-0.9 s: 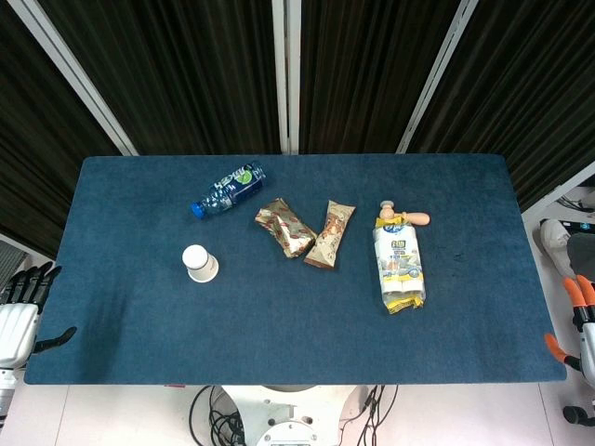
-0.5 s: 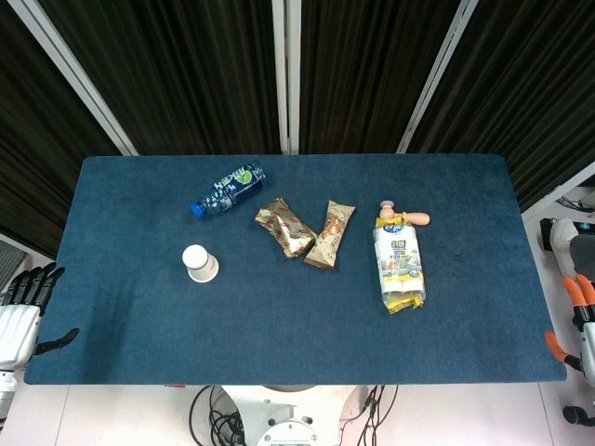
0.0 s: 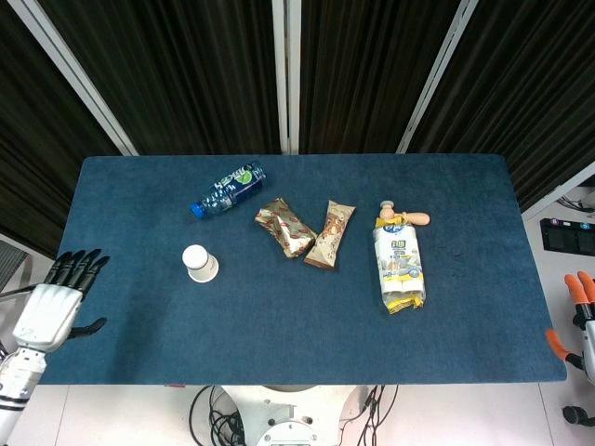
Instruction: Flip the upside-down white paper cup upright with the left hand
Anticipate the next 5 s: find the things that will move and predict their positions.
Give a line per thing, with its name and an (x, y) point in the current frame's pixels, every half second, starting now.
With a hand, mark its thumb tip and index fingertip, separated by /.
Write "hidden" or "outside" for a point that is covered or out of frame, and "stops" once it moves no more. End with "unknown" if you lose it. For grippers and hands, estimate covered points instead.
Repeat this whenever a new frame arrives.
white paper cup: (200, 264) (200, 264) (200, 264) (200, 264) (202, 263) (215, 262) (224, 269) (212, 282) stops
left robot hand: (105, 320)/(109, 257) (176, 286)/(205, 232) (206, 269)/(238, 234) (205, 268)/(226, 241) (205, 267)/(220, 244) (214, 271)/(226, 243) (219, 284)/(227, 252) (208, 297)/(217, 268) (207, 302)/(216, 259) (201, 299)/(223, 251) (206, 293)/(231, 255)

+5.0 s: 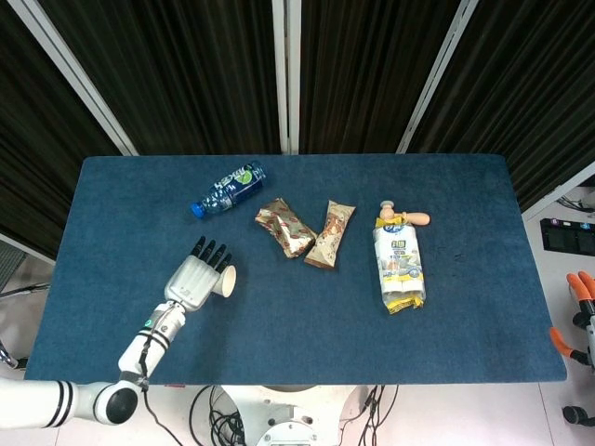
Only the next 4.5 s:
white paper cup: (214, 280) (214, 280) (214, 280) (215, 278) (231, 271) (209, 255) (202, 264) stops
left robot hand: (206, 293)/(231, 255) (219, 291)/(250, 261) (219, 290)/(247, 262) (221, 290)/(244, 264) (237, 287)/(247, 253) (215, 268)/(214, 236) (207, 277)/(204, 247) (206, 280)/(203, 248) (203, 283)/(194, 236) (122, 299)/(113, 243)

